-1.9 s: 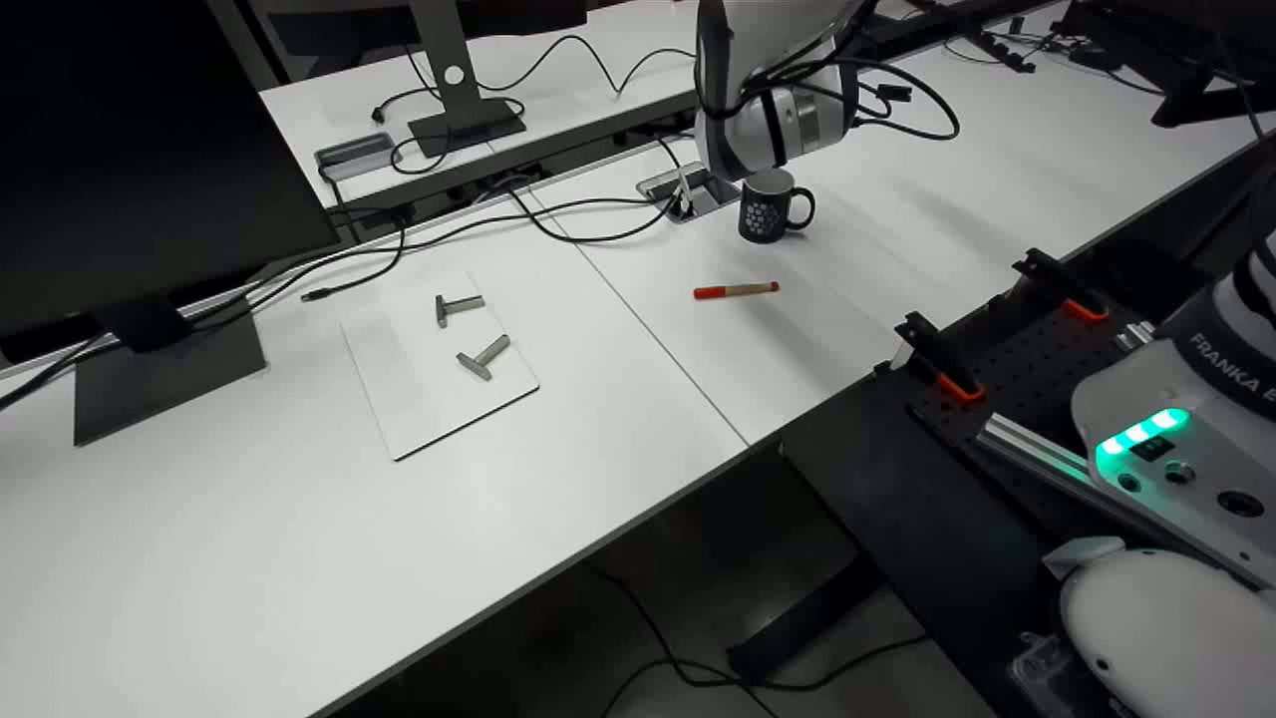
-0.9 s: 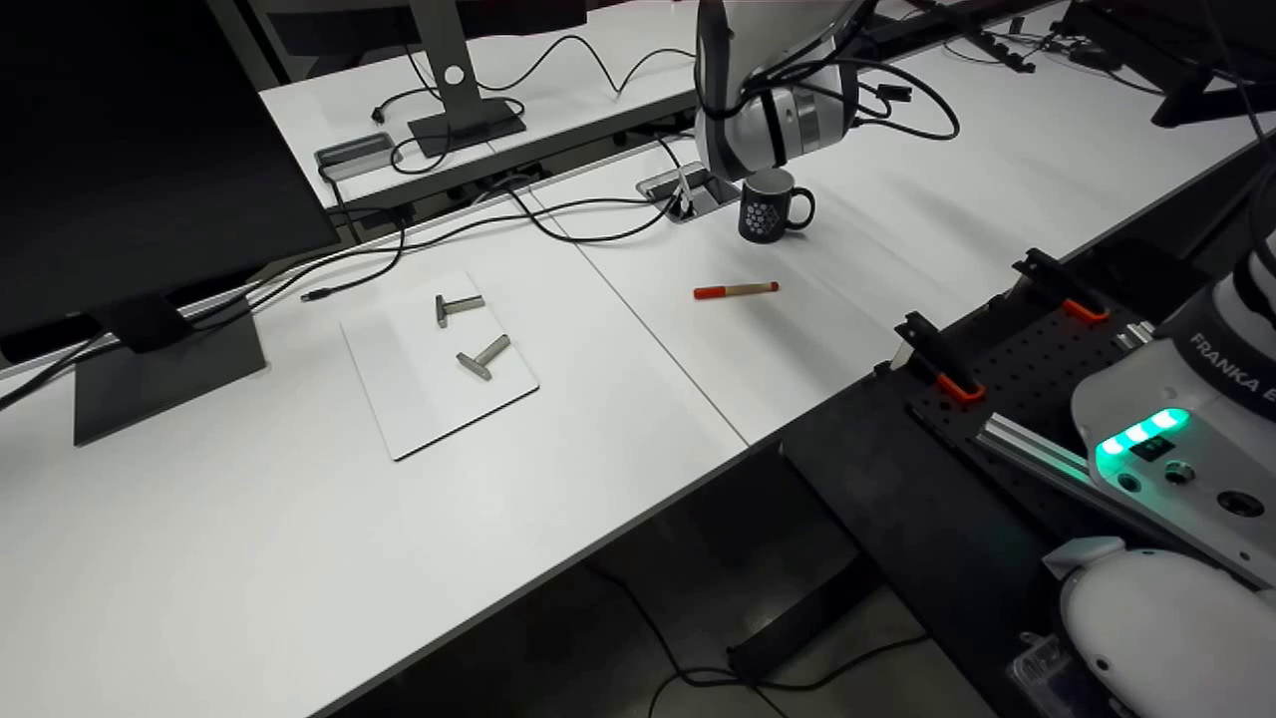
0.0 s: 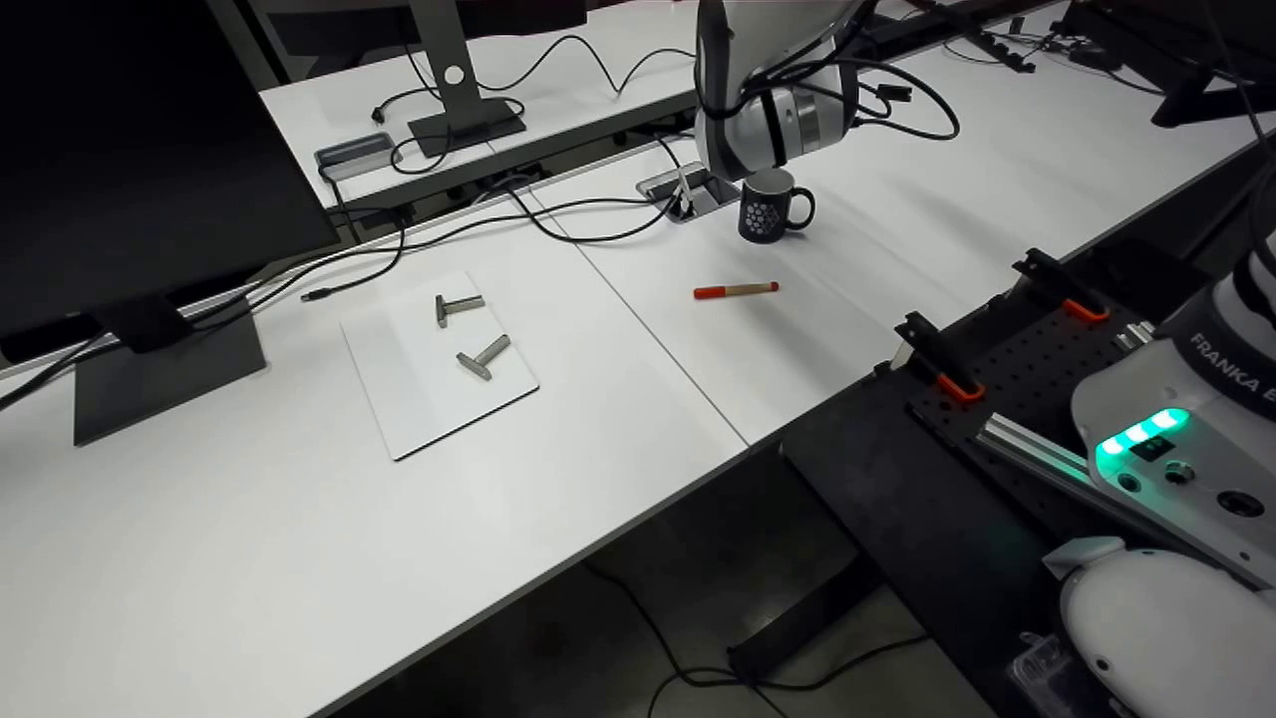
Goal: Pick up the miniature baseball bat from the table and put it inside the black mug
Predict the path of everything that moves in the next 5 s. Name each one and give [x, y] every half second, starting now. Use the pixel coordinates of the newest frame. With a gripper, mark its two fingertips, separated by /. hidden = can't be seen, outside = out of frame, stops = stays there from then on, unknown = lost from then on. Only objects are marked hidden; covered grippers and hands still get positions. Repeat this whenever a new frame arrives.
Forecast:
gripper: [802, 99]/[749, 107] [803, 99]/[749, 107] [786, 111]/[732, 120] [749, 86]/[693, 104] [761, 94]/[707, 126] [794, 97]/[740, 133] [764, 113]/[722, 157] [768, 145]/[745, 194] [776, 160]/[764, 210] [734, 185]/[734, 236] [705, 215]/[714, 262]

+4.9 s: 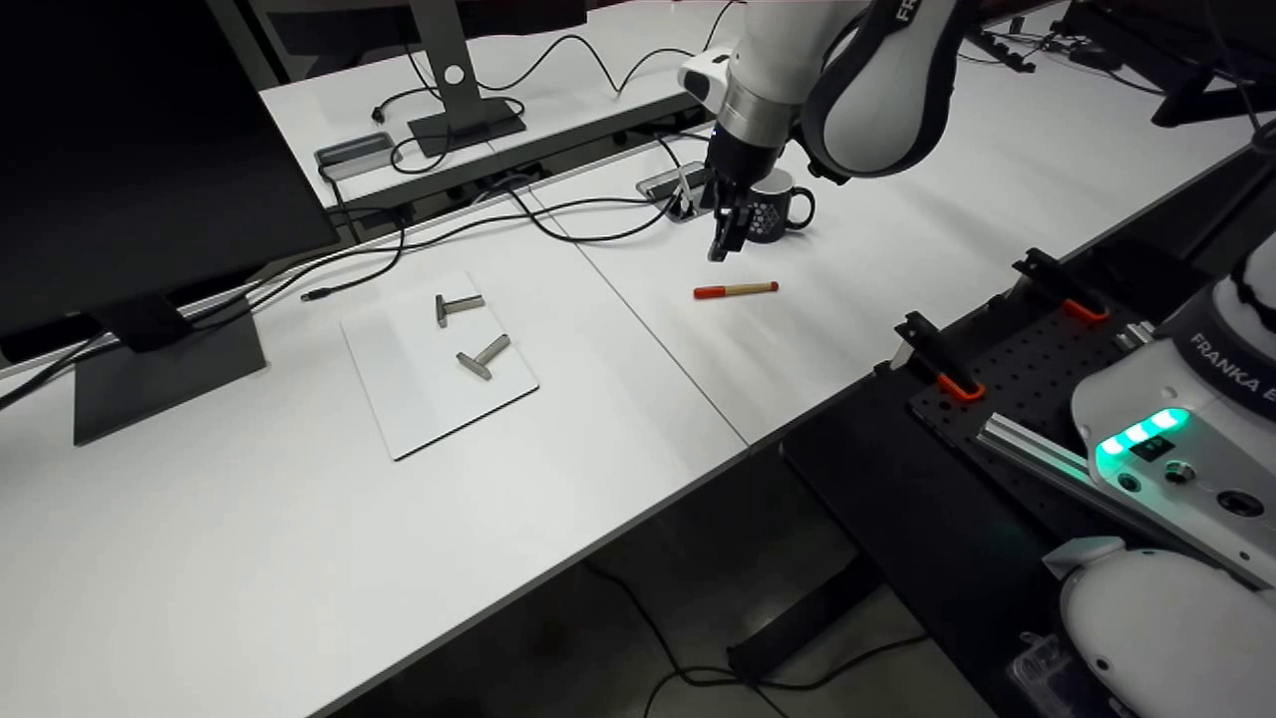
gripper: [703, 209]/[712, 259] [712, 216]/[720, 261] [697, 239]/[704, 281] [699, 256]/[705, 297] [700, 257]/[706, 297] [711, 261]/[715, 301] [714, 263]/[718, 304] [710, 265]/[714, 306] [708, 269]/[712, 310] [706, 283]/[709, 312] [701, 286]/[702, 299]

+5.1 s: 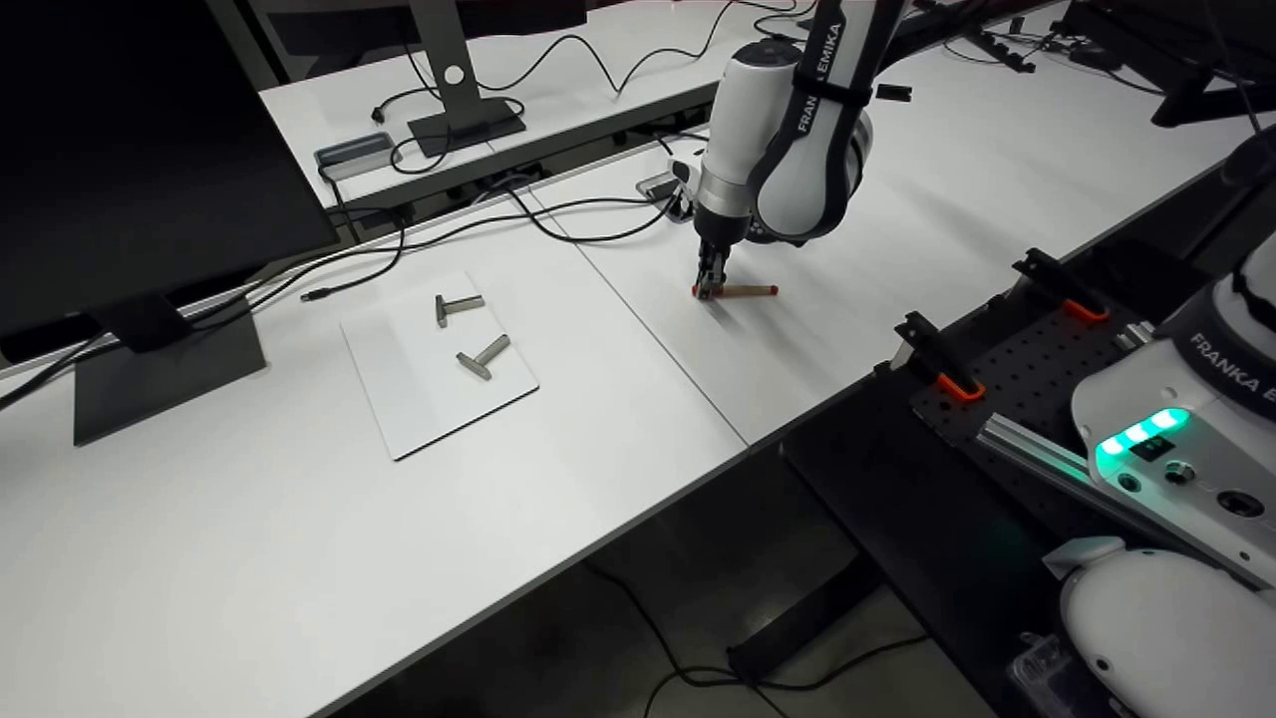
small tan bat-like marker with red ends: [734, 291] [722, 283] [715, 261] [699, 213] [696, 148] [701, 105] [709, 107] [707, 101] [717, 83] [727, 62] [735, 40]
gripper: [701, 286]/[702, 299] [691, 279]/[692, 292] [680, 254]/[680, 267] [667, 204]/[666, 218] [658, 114]/[653, 126] [675, 68]/[667, 77] [687, 74]/[679, 82] [684, 72]/[676, 79] [698, 47]/[690, 53] [718, 17]/[709, 23] outside/[717, 6]

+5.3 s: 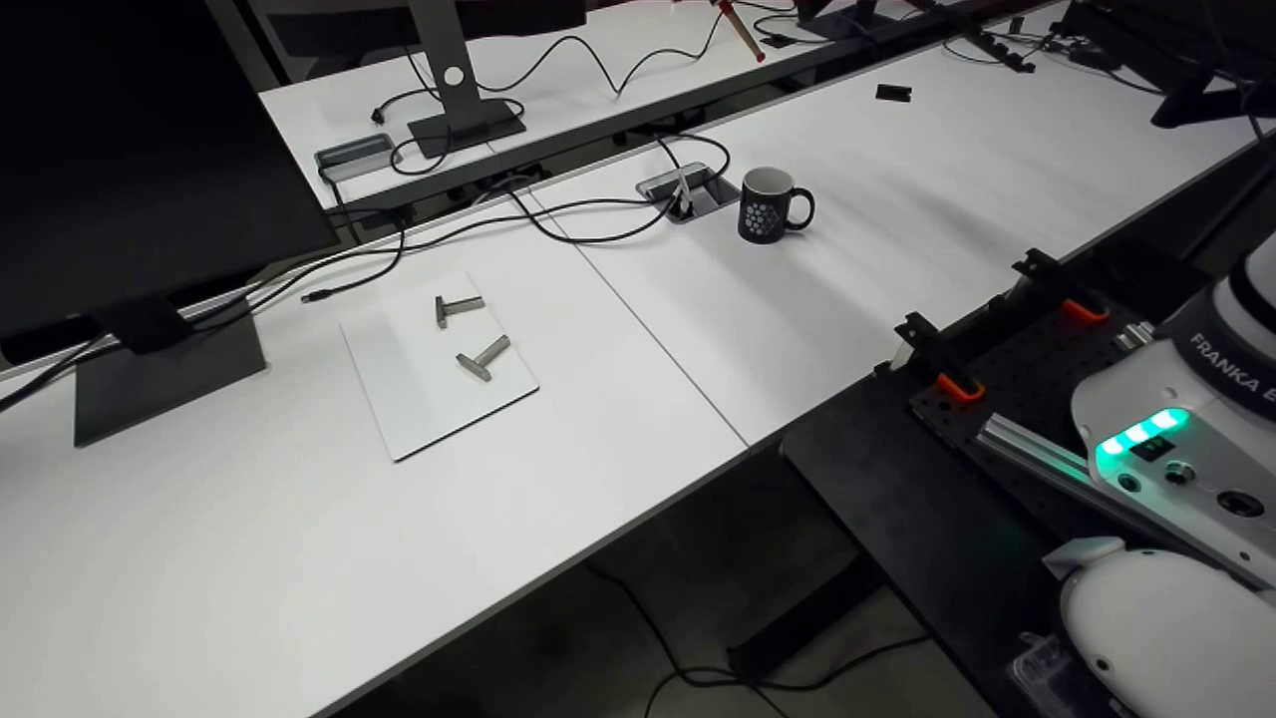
small tan bat-like marker with red ends: [740, 28] hidden hidden hidden hidden hidden hidden [702, 0] [703, 22] [706, 63] [699, 49]
gripper: outside outside outside outside outside outside outside outside outside/[686, 0] [689, 31]/[676, 38] [684, 8]/[669, 11]

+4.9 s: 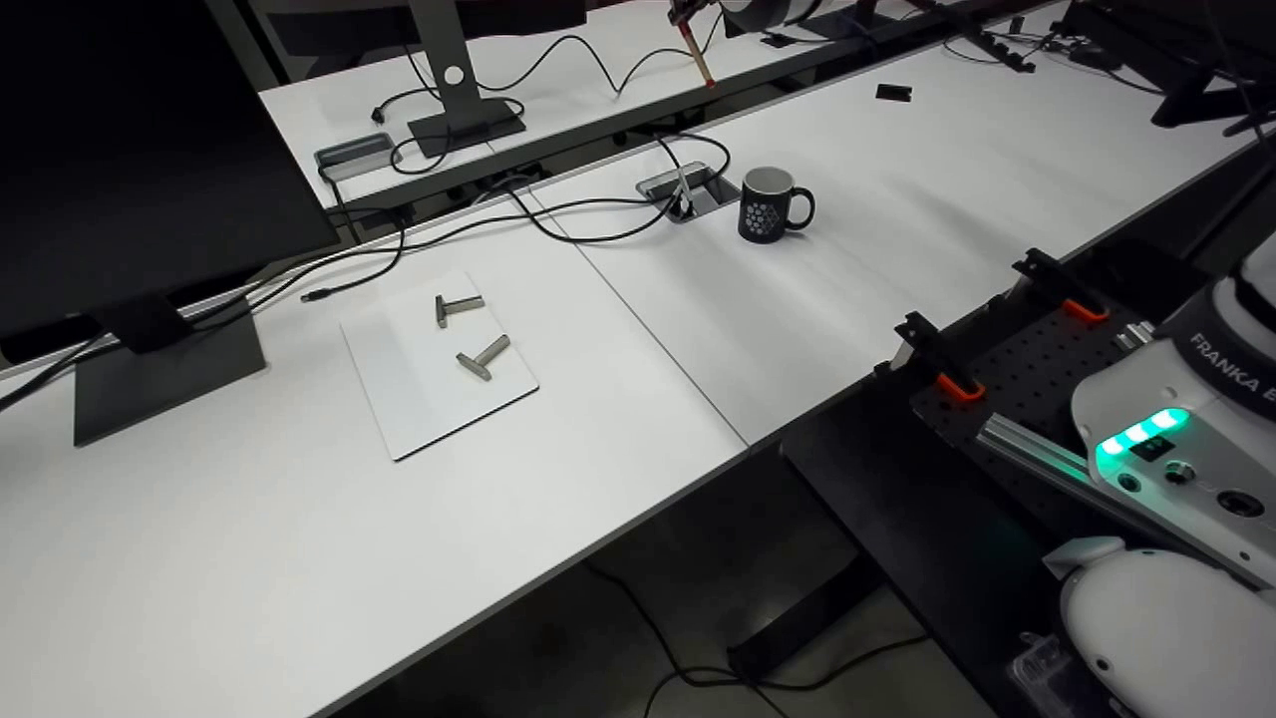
small tan bat-like marker with red ends: [696, 50] [706, 48] [706, 48] [710, 37] [714, 26] [717, 17] [709, 31] [706, 42] [717, 55] [730, 74] [731, 87]
gripper: [683, 14]/[669, 19] [695, 13]/[681, 16] [694, 13]/[680, 16] outside outside outside [698, 1]/[684, 1] [698, 3]/[684, 3] [713, 20]/[700, 21] [723, 43]/[709, 44] [719, 60]/[706, 61]

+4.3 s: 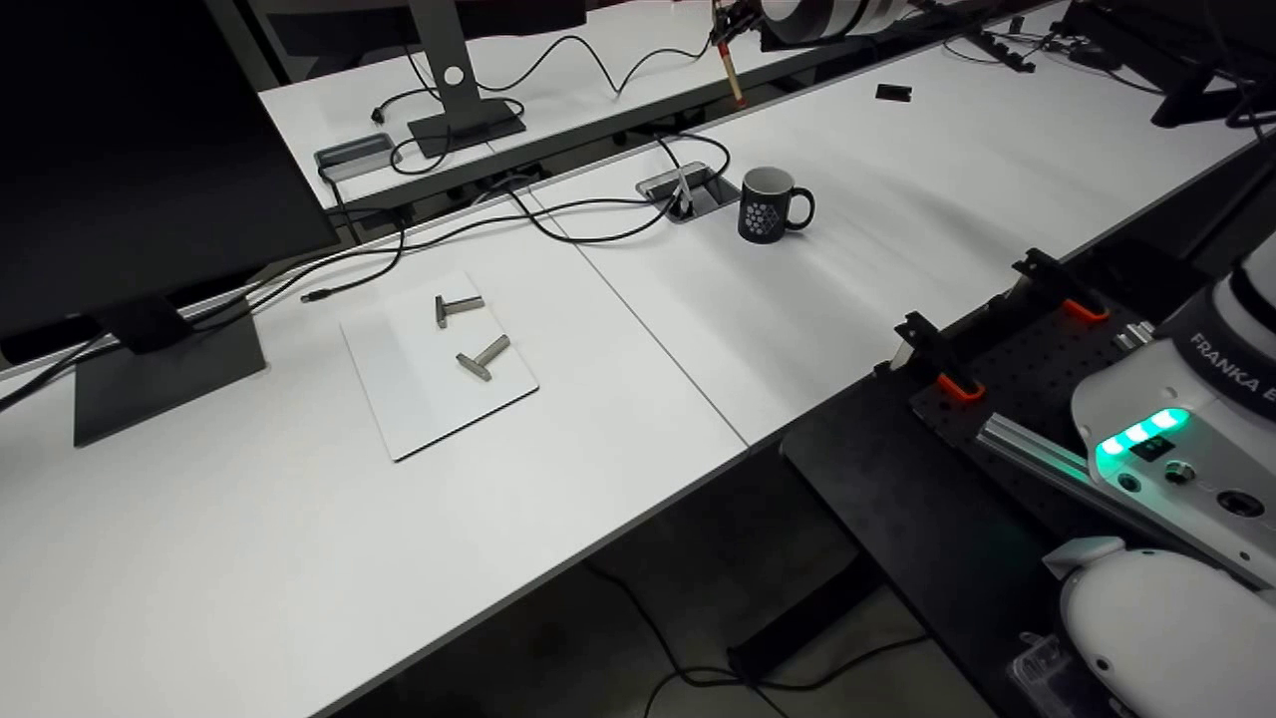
small tan bat-like marker with red ends: [730, 70] [730, 82] [731, 95] [735, 104] [745, 104] [752, 101] [752, 82] [742, 38] [726, 0] stops
gripper: [724, 37]/[710, 38] [719, 59]/[705, 59] [719, 60]/[706, 61] [732, 81]/[718, 81] [745, 82]/[732, 84] [747, 68]/[733, 69] [747, 54]/[733, 55] outside outside outside outside

